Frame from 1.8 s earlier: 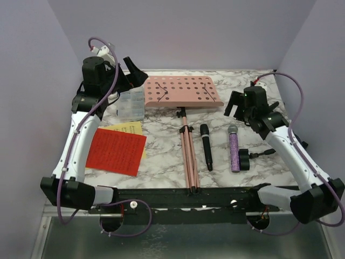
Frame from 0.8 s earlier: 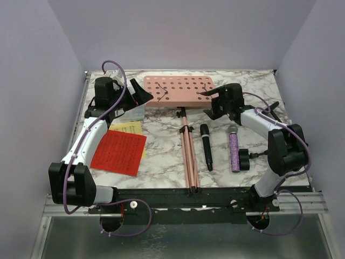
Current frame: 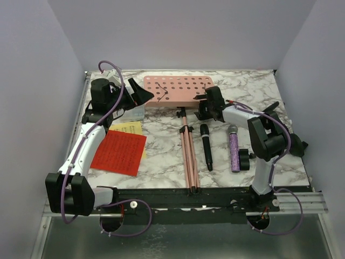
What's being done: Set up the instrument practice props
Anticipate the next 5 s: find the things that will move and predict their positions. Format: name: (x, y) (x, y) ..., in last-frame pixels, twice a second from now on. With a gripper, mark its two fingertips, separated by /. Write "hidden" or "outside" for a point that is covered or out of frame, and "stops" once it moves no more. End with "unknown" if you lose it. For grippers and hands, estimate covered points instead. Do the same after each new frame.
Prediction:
pink music stand: (184, 116) (181, 114) (178, 111) (173, 104) (167, 70) (168, 53) (165, 54) (160, 55) (159, 59) (160, 60) (160, 62)
robot's left gripper: (141, 99)/(153, 95) (141, 99)/(153, 95) (141, 100)/(152, 97) (130, 90)/(142, 90) (130, 99)/(142, 98) (138, 122)/(149, 124) (154, 110)/(161, 114) (157, 89)/(163, 93) (151, 83)/(157, 87) (171, 73)/(172, 79) (179, 77)/(179, 79)
robot's right gripper: (195, 100)/(195, 113) (196, 101)/(196, 105) (196, 99)/(196, 103) (186, 90)/(187, 95) (187, 48)/(185, 53) (192, 47)/(189, 50) (191, 48)/(188, 51) (191, 50)/(188, 53) (193, 52)/(190, 55) (192, 53)/(188, 56) (193, 56)/(189, 60)

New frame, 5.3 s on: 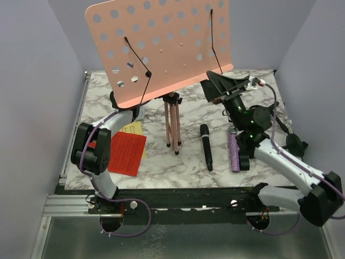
pink music stand: (160, 63) (153, 64) (164, 66) (162, 66) (168, 54) (157, 52) (177, 54) (198, 54) (203, 52) (208, 51) (201, 49)
robot's left gripper: (179, 80)/(179, 83) (174, 80)/(174, 83) (180, 86)/(180, 89) (180, 86)/(180, 90) (182, 79)/(182, 83) (183, 57)/(183, 63) (190, 59)/(190, 64) (219, 65)/(218, 69) (234, 67)/(233, 71) (218, 63)/(217, 66) (208, 61)/(205, 66)
robot's right gripper: (209, 70)/(201, 77) (207, 114)/(219, 110) (169, 142)/(177, 135) (172, 125)/(176, 123) (173, 118)/(173, 118) (178, 124)/(179, 124) (183, 129)/(183, 129) (195, 132)/(196, 132) (204, 130)/(204, 130) (197, 127)/(198, 127) (193, 124)/(194, 123)

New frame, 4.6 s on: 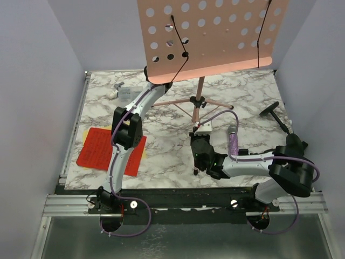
pink music stand: (209, 50) (201, 49) (198, 48) (193, 50) stops
robot's left gripper: (215, 62)/(213, 66) (203, 63)/(200, 67) (168, 75)/(168, 73) (176, 131)/(180, 132) (181, 142)/(187, 144) (190, 143)/(192, 143) stops
robot's right gripper: (196, 126)/(197, 126) (192, 122)/(193, 122) (190, 121)/(191, 121) (186, 124)/(186, 124) (186, 125)/(186, 125) (186, 125)/(186, 125) (197, 117)/(208, 114) (200, 116)/(206, 111) (202, 113)/(208, 99) (197, 107)/(200, 99) (198, 99)/(198, 99)

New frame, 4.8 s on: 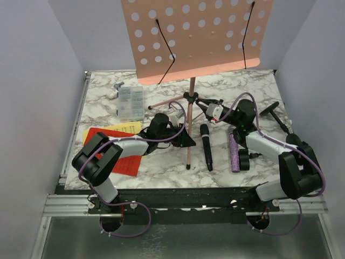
pink music stand: (196, 50) (194, 49) (191, 47) (191, 47) (191, 47) (191, 47) (191, 47) (191, 47) (187, 47) stops
robot's right gripper: (196, 103)/(197, 100) (197, 101)/(197, 101) (199, 91)/(195, 102) (208, 121)/(222, 114) (199, 105)/(204, 93) (195, 106)/(197, 98) (194, 100)/(196, 96) (195, 99)/(195, 99) (191, 98)/(190, 100) (209, 95)/(206, 99) (201, 114)/(207, 100)

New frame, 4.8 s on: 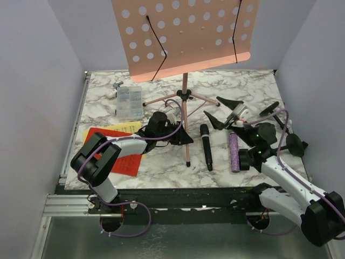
robot's left gripper: (190, 141)/(192, 141) (190, 141)/(192, 141) (190, 141)/(192, 141) (190, 141)/(192, 141) (191, 141)/(193, 141) (189, 138)/(192, 138) (189, 139)/(191, 139) (188, 139)/(191, 139) (188, 139)/(190, 139) (187, 139)/(190, 140) (169, 149)/(183, 148)
robot's right gripper: (205, 109)/(217, 97) (195, 110)/(198, 97) (190, 106)/(192, 97) (190, 97)/(190, 97) (191, 98)/(191, 98) (196, 73)/(189, 93) (214, 119)/(210, 126) (199, 122)/(211, 119) (185, 113)/(192, 110) (181, 111)/(183, 111) (180, 110)/(180, 110)

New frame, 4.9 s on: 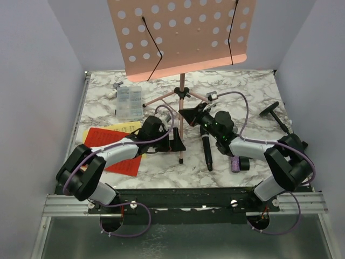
pink music stand: (182, 46) (180, 43) (179, 39) stops
red music sheet: (112, 151) (112, 151) (112, 151) (112, 151) (114, 151) (120, 151) (123, 154) (122, 155) (121, 154) (121, 154) (124, 151)
yellow music sheet: (114, 145) (114, 145) (114, 145) (114, 145) (115, 144) (121, 145) (123, 148) stops
robot's left gripper: (172, 149)/(185, 148) (153, 141)/(167, 136) (132, 144)/(148, 134) (114, 146)/(128, 133) (114, 153)/(124, 138) (122, 154)/(130, 138) (126, 157)/(134, 141) (126, 157)/(134, 142) (126, 156)/(134, 140) (128, 158)/(137, 143) (128, 153)/(138, 139)
robot's right gripper: (181, 110)/(181, 110) (176, 103)/(176, 103) (173, 111)/(185, 111) (161, 139)/(174, 141) (148, 159)/(157, 162) (143, 159)/(150, 164) (145, 157)/(152, 162) (150, 157)/(151, 157) (147, 155)/(150, 156) (145, 156)/(148, 157) (146, 156)/(146, 156)

